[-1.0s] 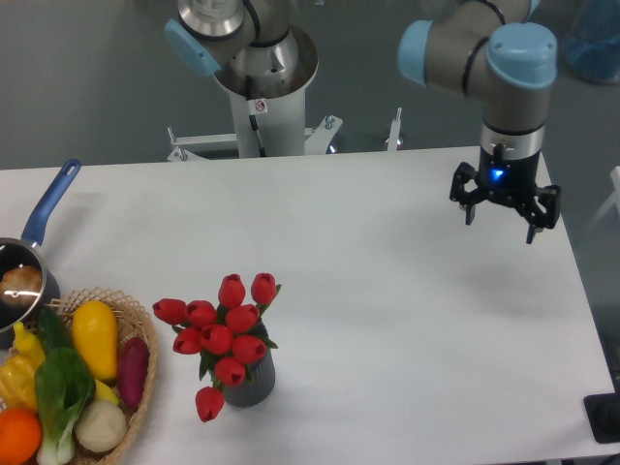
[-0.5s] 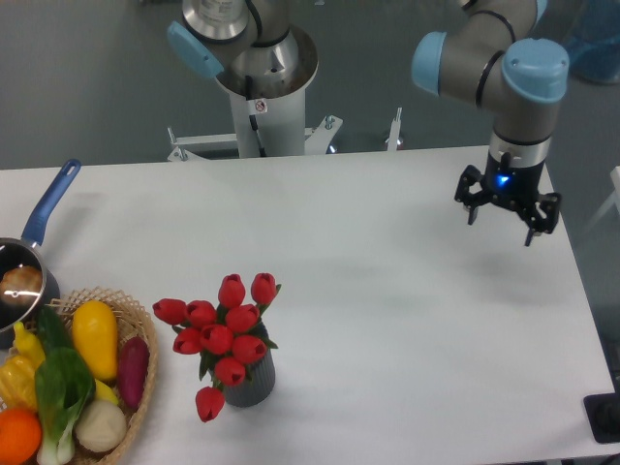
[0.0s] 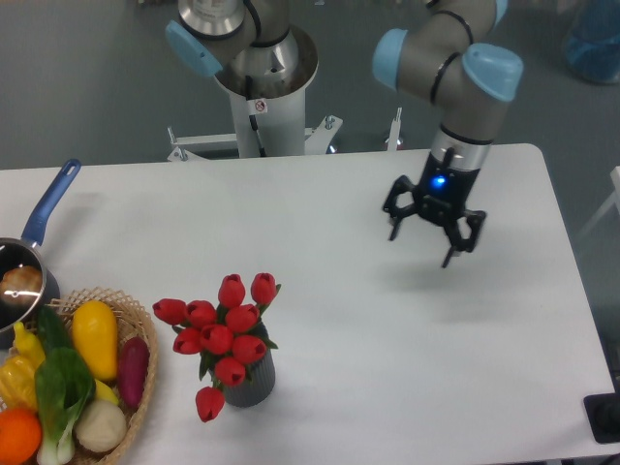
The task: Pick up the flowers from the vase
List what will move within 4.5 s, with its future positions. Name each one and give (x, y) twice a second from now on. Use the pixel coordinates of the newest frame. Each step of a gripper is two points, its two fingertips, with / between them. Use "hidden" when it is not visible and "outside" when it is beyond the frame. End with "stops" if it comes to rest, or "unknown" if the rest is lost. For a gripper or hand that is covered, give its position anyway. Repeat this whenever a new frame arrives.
red tulip bouquet: (222, 338) (222, 338) (220, 338) (218, 337) (212, 335) (216, 329) (218, 302) (236, 259) (345, 247) (435, 264)
gripper: (450, 259)/(402, 235) (350, 282)/(303, 249) (276, 314)/(235, 269) (263, 340)/(224, 291) (224, 334)/(220, 329) (234, 326)/(234, 326) (225, 295)/(225, 295) (227, 255)/(227, 255) (349, 238)/(349, 238) (461, 254)/(460, 253)

